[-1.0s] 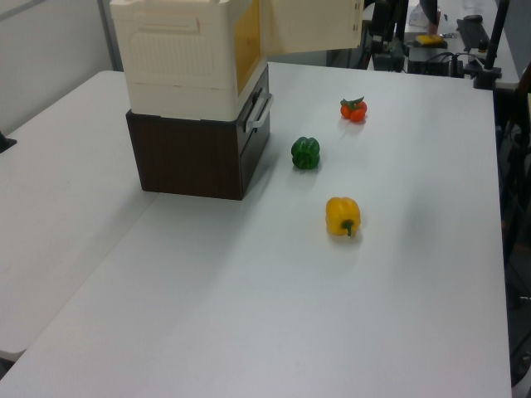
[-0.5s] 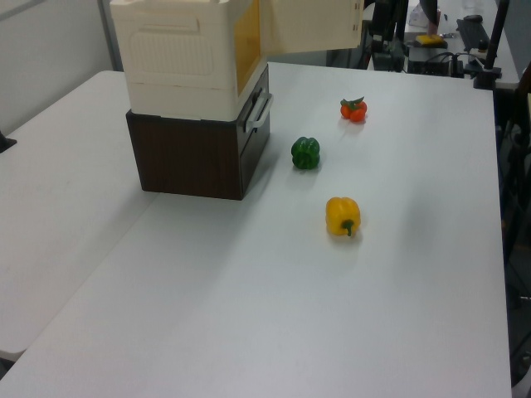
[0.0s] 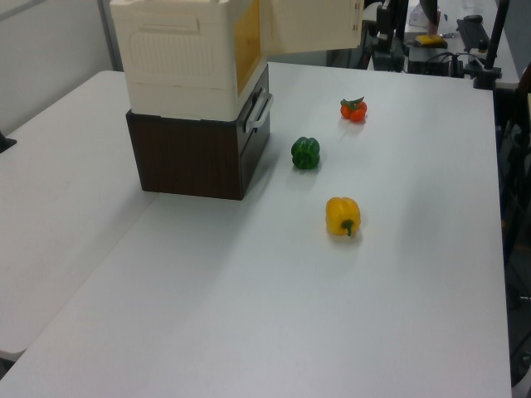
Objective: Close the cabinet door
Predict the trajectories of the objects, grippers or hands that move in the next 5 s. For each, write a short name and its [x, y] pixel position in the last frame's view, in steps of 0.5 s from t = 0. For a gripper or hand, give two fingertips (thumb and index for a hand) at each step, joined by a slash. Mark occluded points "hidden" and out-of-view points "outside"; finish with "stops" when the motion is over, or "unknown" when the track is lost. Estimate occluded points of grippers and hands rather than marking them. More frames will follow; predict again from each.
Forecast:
cream cabinet door: [314, 20] [314, 20] [314, 20] [314, 20] [315, 23] [312, 30] [303, 37] [274, 43] [257, 45] [252, 45] [251, 45]
black robot gripper: [381, 48]/[384, 46] [399, 25]/[403, 23] [387, 6]/[389, 4] [358, 9]/[360, 6] [356, 14]/[357, 11] [343, 18]/[345, 16] [320, 27]/[322, 24] [284, 41]/[283, 38] [264, 47]/[262, 44] [254, 49]/[253, 46] [253, 52]/[252, 48]
human hand: outside outside outside outside outside outside [524, 32]/[529, 35] [517, 32]/[526, 37] stops

